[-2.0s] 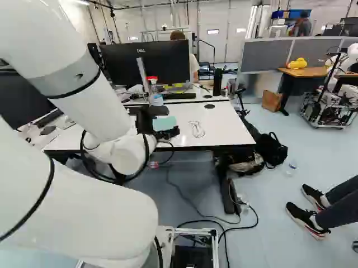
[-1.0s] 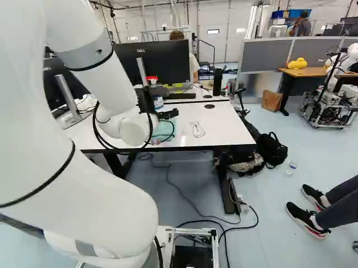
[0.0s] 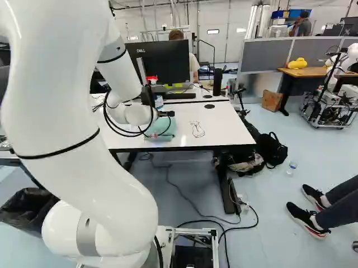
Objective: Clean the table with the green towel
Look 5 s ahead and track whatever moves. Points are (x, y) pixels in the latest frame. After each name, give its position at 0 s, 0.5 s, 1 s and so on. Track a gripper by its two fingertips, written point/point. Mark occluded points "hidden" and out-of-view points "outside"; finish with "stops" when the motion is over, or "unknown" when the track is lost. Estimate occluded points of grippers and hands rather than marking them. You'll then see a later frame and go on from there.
green towel: (161, 129) (161, 129) (161, 129) (160, 128) (158, 125) (152, 123) (146, 121) (139, 121) (132, 123) (129, 127) (128, 132)
robot's right gripper: (152, 115)/(173, 115) (153, 123)/(173, 123) (153, 127)/(173, 128) (158, 128)/(170, 128) (162, 128)/(165, 128) (159, 123)/(162, 123) (151, 117)/(154, 117) (142, 116)/(146, 116) (133, 118)/(137, 118) (130, 121)/(133, 121) (130, 127)/(134, 127)

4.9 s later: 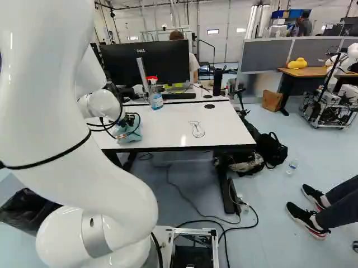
green towel: (128, 131) (129, 135) (129, 138) (133, 140) (139, 137) (142, 132) (142, 130) (138, 129) (132, 130) (128, 134) (130, 137)
robot's right gripper: (130, 126)/(134, 126) (131, 132)/(134, 132) (131, 136)/(135, 136) (137, 138)/(141, 137) (144, 134)/(148, 134) (147, 129)/(150, 129) (145, 126)/(149, 125) (139, 124)/(142, 124) (131, 127)/(135, 127) (128, 131)/(132, 131) (132, 134)/(136, 134)

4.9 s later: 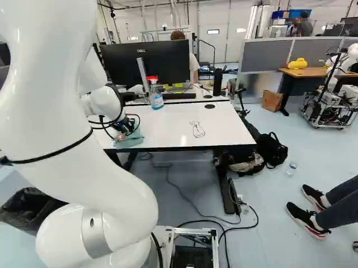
green towel: (129, 137) (135, 136) (138, 132) (138, 129) (133, 132) (129, 135) (125, 135) (117, 134) (110, 134) (105, 135) (109, 134)
robot's right gripper: (131, 134)/(134, 134) (139, 133)/(143, 132) (143, 128)/(146, 128) (139, 126)/(143, 125) (133, 128)/(136, 128) (129, 133)/(133, 132) (127, 130)/(131, 129) (118, 127)/(122, 126) (109, 128)/(113, 127) (105, 129)/(109, 128) (108, 128)/(112, 128)

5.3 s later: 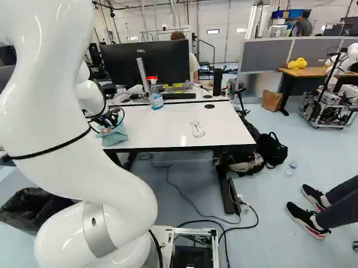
green towel: (112, 133) (121, 131) (126, 130) (127, 130) (126, 130) (124, 131) (120, 134) (124, 133) (129, 131) (126, 130) (121, 129)
robot's right gripper: (114, 127)/(118, 126) (124, 124)/(128, 124) (128, 124)/(132, 123) (128, 125)/(132, 125) (128, 126)/(132, 126) (123, 127)/(127, 127) (120, 132)/(124, 131) (128, 131)/(132, 130) (133, 127)/(136, 127) (131, 124)/(134, 124) (124, 124)/(127, 123)

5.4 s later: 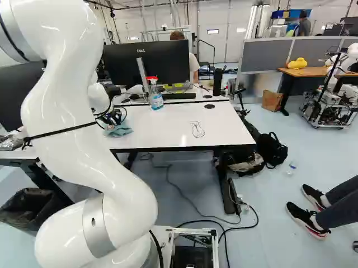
green towel: (117, 128) (114, 132) (115, 135) (116, 134) (117, 131) (115, 130) (108, 132) (101, 134) (100, 135) (102, 132) (110, 129)
robot's right gripper: (118, 126)/(121, 125) (113, 130)/(117, 129) (117, 133)/(120, 132) (124, 130)/(128, 130) (125, 128)/(129, 128) (118, 124)/(122, 124) (110, 127)/(113, 126) (100, 131)/(104, 130) (98, 132)/(102, 131) (103, 126)/(107, 125) (112, 121)/(116, 121)

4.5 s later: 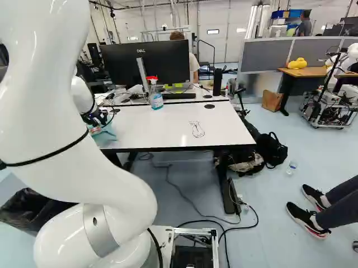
green towel: (102, 132) (110, 129) (117, 127) (126, 127) (135, 125) (144, 125) (153, 124) (161, 123) (171, 123) (180, 123) (189, 123)
robot's right gripper: (103, 126)/(107, 125) (112, 121)/(116, 121) (120, 121)/(124, 121) (129, 121)/(133, 121) (138, 120)/(142, 120) (147, 119)/(151, 119) (156, 119)/(160, 119) (165, 118)/(168, 119) (174, 118)/(177, 119) (183, 118)/(186, 119) (192, 118)/(195, 119)

